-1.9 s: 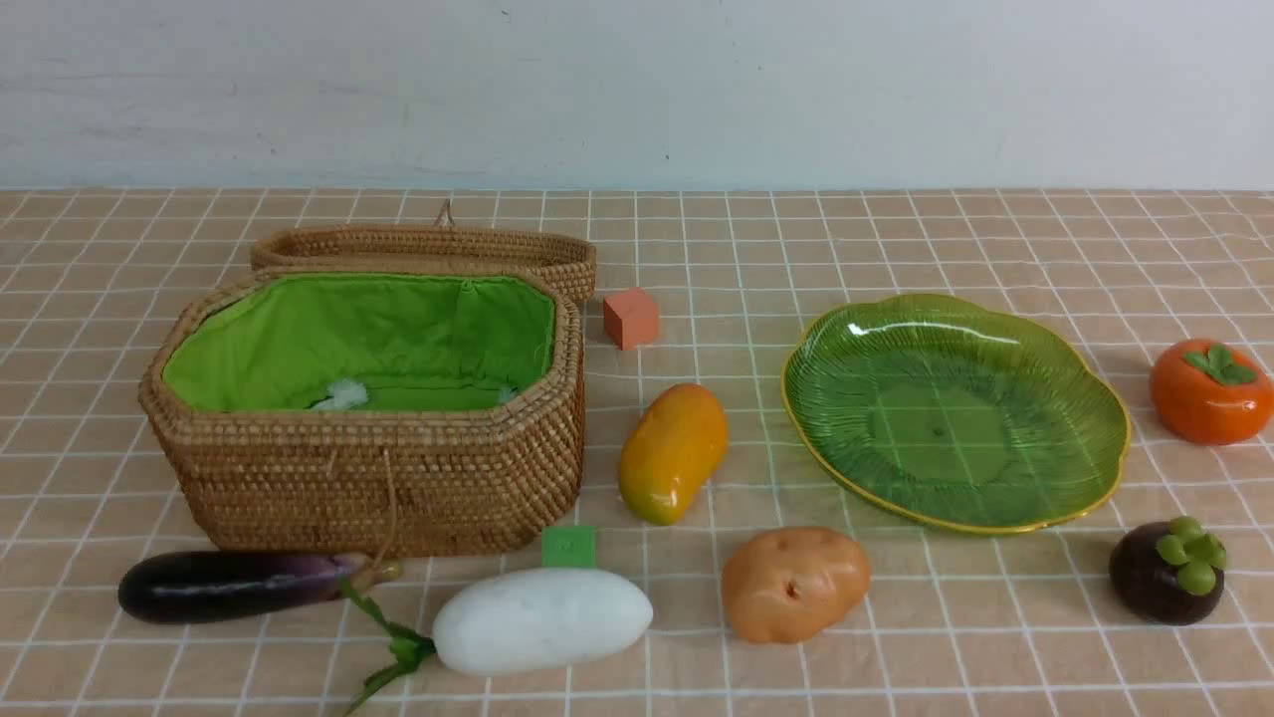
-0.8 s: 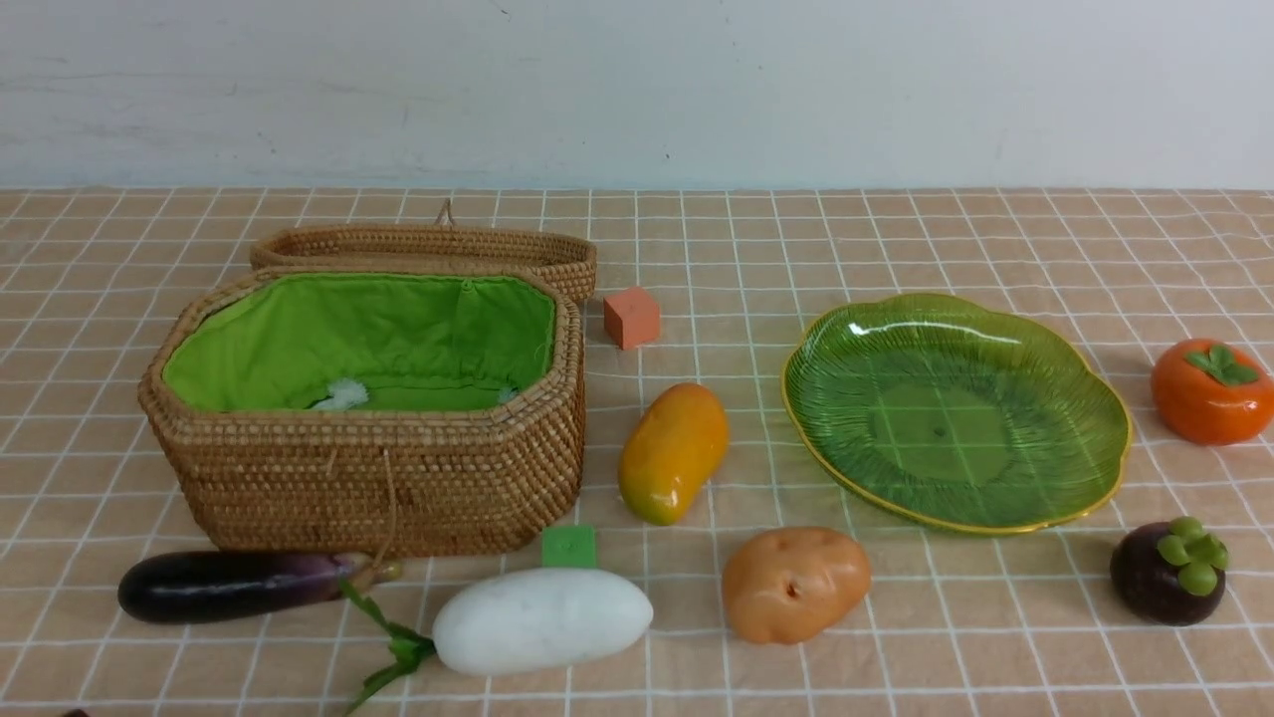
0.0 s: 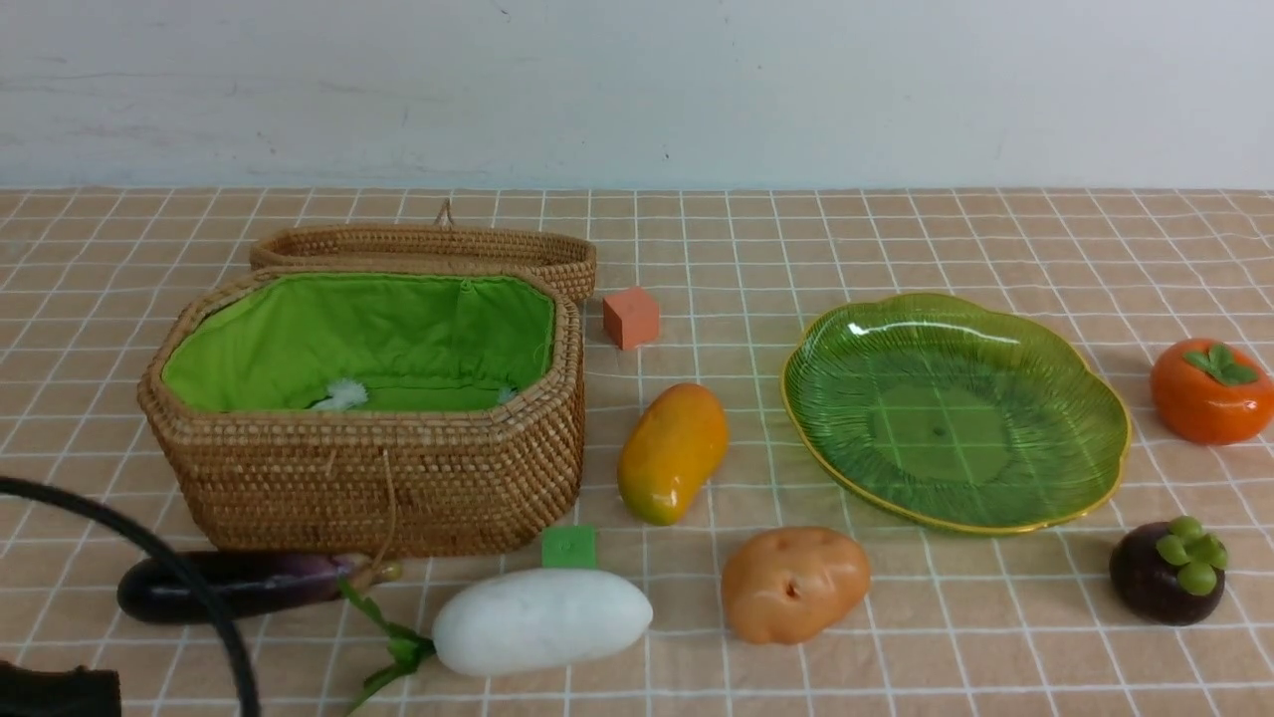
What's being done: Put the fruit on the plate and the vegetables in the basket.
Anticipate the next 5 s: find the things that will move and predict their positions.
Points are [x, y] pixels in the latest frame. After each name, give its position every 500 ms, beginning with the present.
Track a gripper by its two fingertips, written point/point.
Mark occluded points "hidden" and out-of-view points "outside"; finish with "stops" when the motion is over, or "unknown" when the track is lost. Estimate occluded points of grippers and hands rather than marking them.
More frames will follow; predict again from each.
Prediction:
purple eggplant: [247, 586] [247, 586] [247, 586] [247, 586] [247, 586] [248, 586] [250, 587] [254, 637] [239, 456] [289, 302] [361, 336]
white radish with green leaves: [534, 621] [534, 621] [534, 621] [534, 621] [534, 621] [534, 621] [534, 621] [534, 621] [537, 647] [555, 686] [555, 692]
robot's left gripper: [104, 708]/[104, 708] [232, 698]/[232, 698] [204, 561]/[204, 561] [88, 621]/[88, 621] [119, 554]/[134, 604] [160, 547]/[172, 632] [175, 576]/[179, 654] [162, 628]/[150, 693] [75, 509]/[80, 588] [200, 275]/[233, 337] [226, 276]/[266, 353]

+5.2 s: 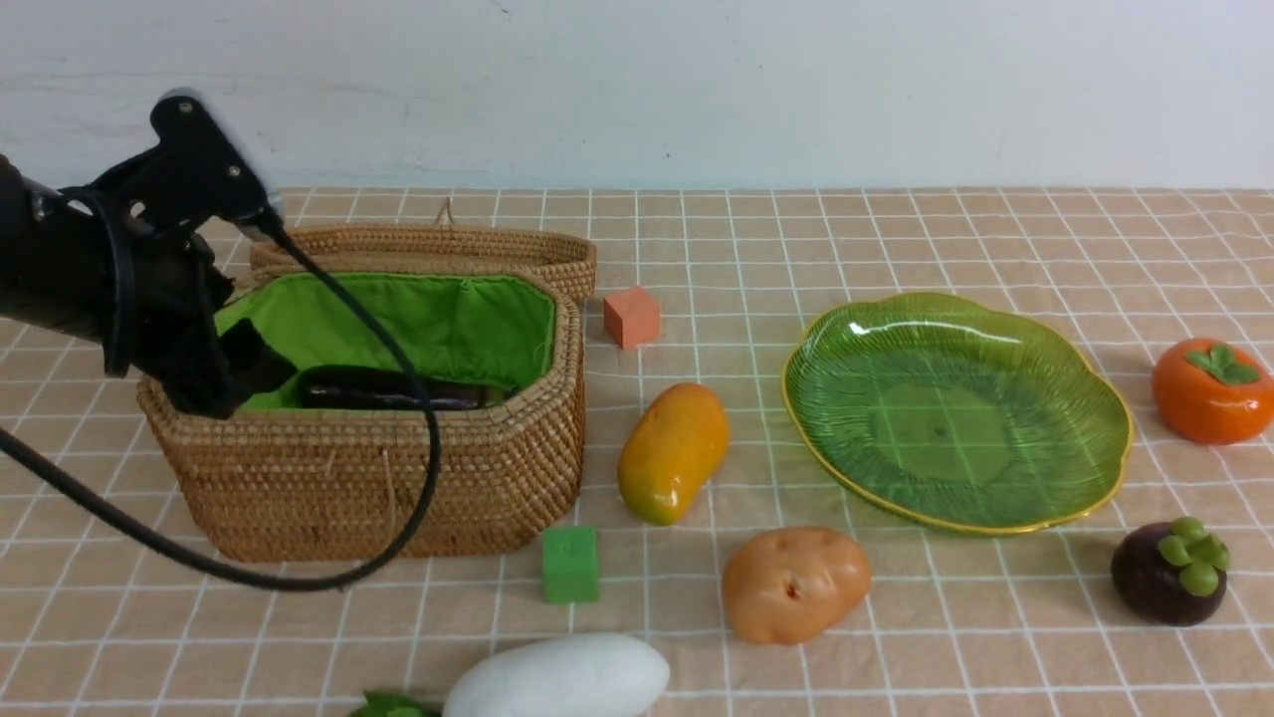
white radish with green leaves: [549, 685] [551, 691] [551, 684] [514, 577] [416, 320] [423, 337] hidden hidden [436, 372] stops
brown potato: [794, 584] [794, 584] [794, 584] [794, 584] [794, 584] [794, 584] [779, 557] [760, 523] [673, 370] [444, 383] [307, 390]
robot's left gripper: [235, 304]/[287, 375] [497, 574]/[497, 575] [539, 621]/outside [534, 579]/[579, 661] [399, 220]/[430, 302] [404, 287]/[468, 361] [779, 540]/[824, 579] [791, 530]/[825, 617] [656, 301]/[717, 392] [354, 271]/[405, 355] [480, 315]/[535, 351]

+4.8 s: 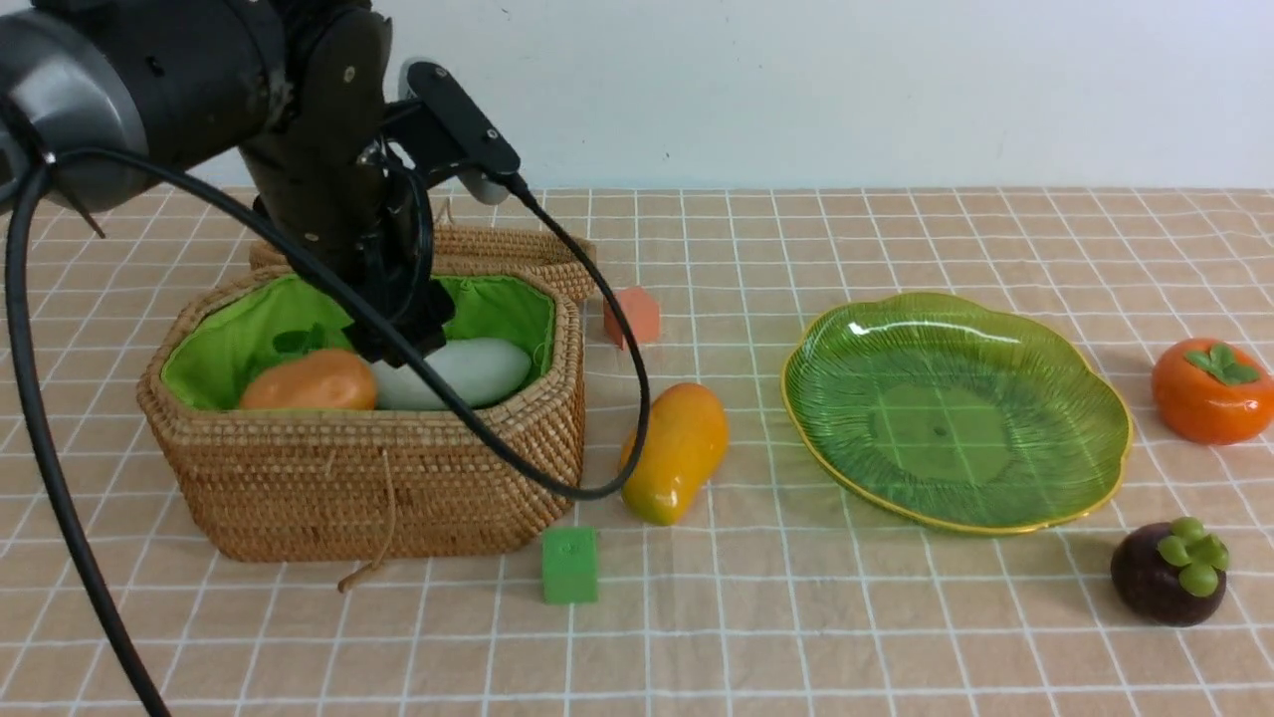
yellow-orange mango: [673, 452] [673, 452] [673, 453] [799, 382] [923, 396] [967, 424] [993, 434] [1015, 442] [1009, 439] [1013, 442] [1023, 449]
dark purple mangosteen: [1169, 572] [1169, 572] [1169, 572] [1169, 572] [1169, 572] [1169, 572] [1169, 572] [1169, 572] [1175, 573] [1186, 480] [961, 437]
robot's left gripper: [347, 272]/[406, 352] [716, 442]/[759, 474] [664, 410]/[726, 468] [688, 372]/[747, 426] [967, 332]/[1039, 379] [912, 364]/[998, 410] [762, 72]/[762, 72] [270, 613]/[270, 613] [205, 686]/[205, 686] [256, 654]/[256, 654] [255, 609]/[255, 609]
robot's right gripper: outside outside outside outside outside outside [1222, 516]/[1258, 505] [1231, 552]/outside [1120, 570]/[1218, 566] [1115, 484]/[1207, 495] [880, 408]/[956, 400]

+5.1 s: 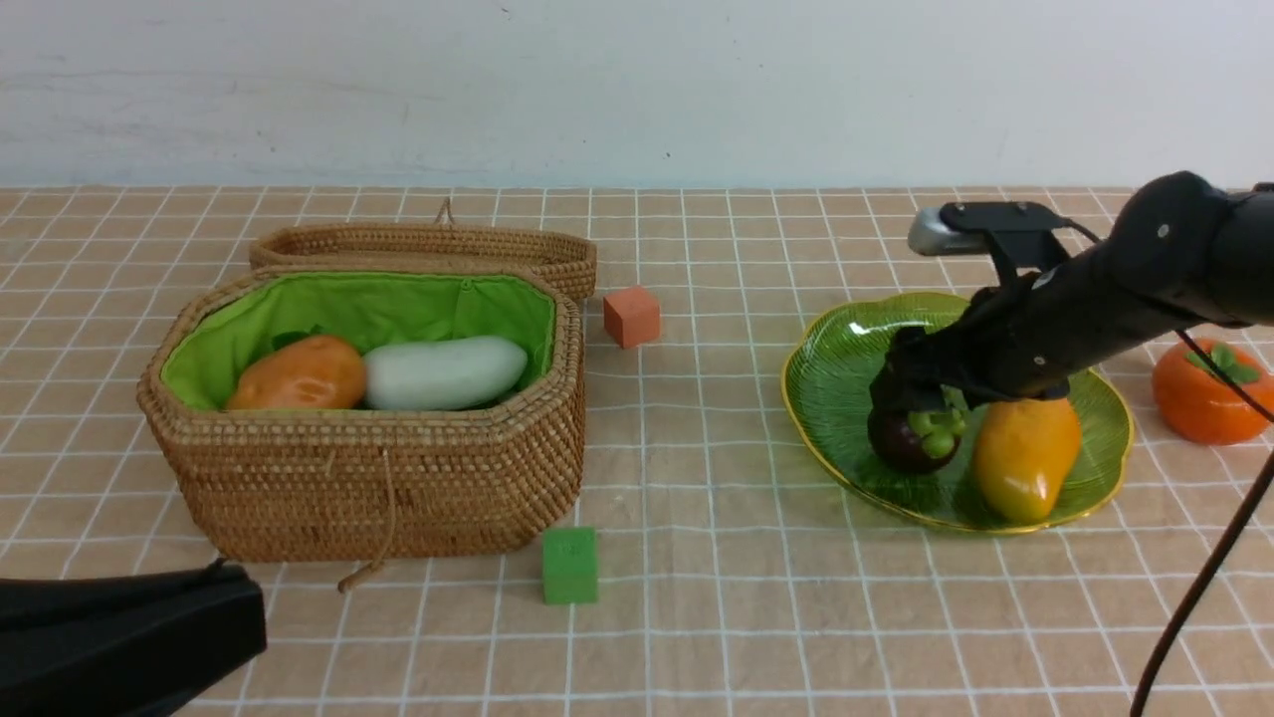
dark purple mangosteen: [916, 428] [899, 418] [892, 414] stops
orange persimmon: [1212, 390] [1212, 390] [1204, 387] [1189, 382] [1173, 376] [1136, 364] [1000, 321] [977, 325] [982, 340] [984, 352] [978, 351]
robot's left gripper: [255, 607]/[255, 607] [250, 577]/[250, 577] [249, 575]/[249, 575] [248, 556]/[248, 556] [248, 556]/[248, 556] [247, 556]/[248, 557] [247, 551]/[247, 552] [239, 537]/[240, 539] [145, 560]/[145, 560] outside outside
robot's right gripper: [876, 401]/[958, 392] [1212, 317]/outside [1232, 364]/outside [1186, 354]/[1252, 408] [1166, 350]/[1214, 387] [1166, 349]/[1216, 381] [1015, 272]/[1063, 296] [955, 285]/[1025, 306] outside outside outside

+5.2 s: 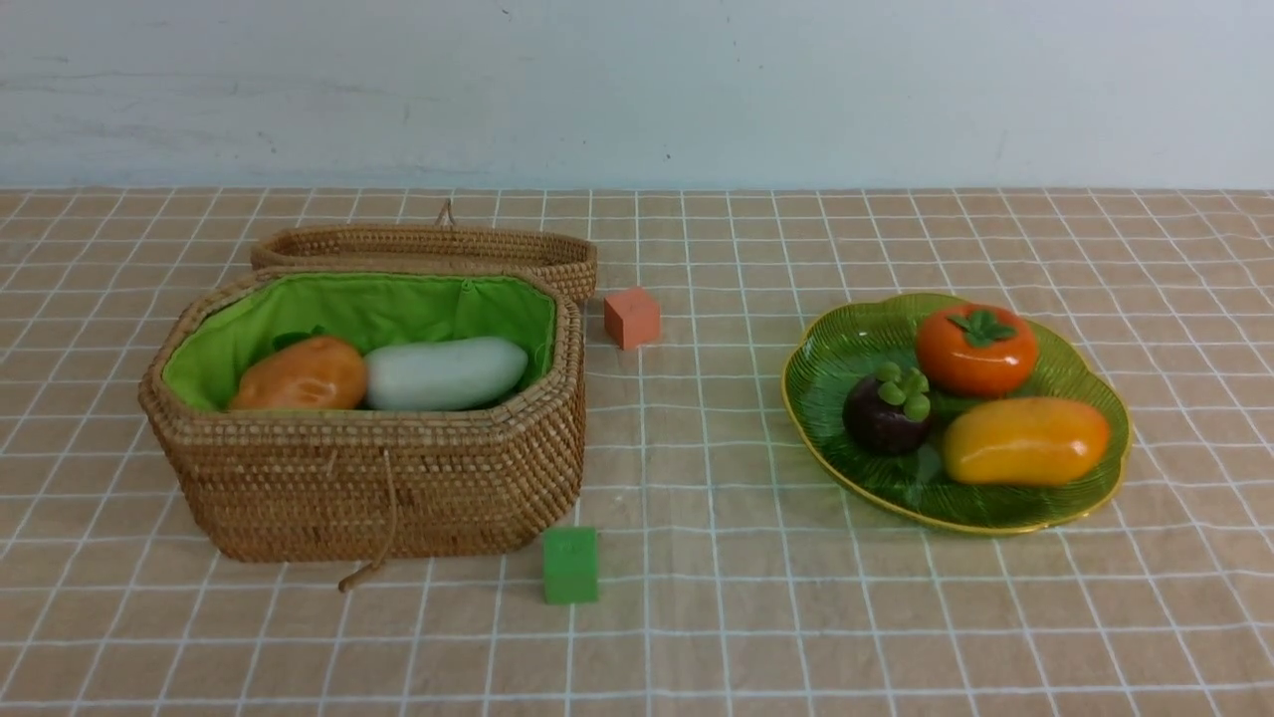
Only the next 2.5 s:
robot's left gripper: outside outside outside [90, 626]/[93, 627] outside outside

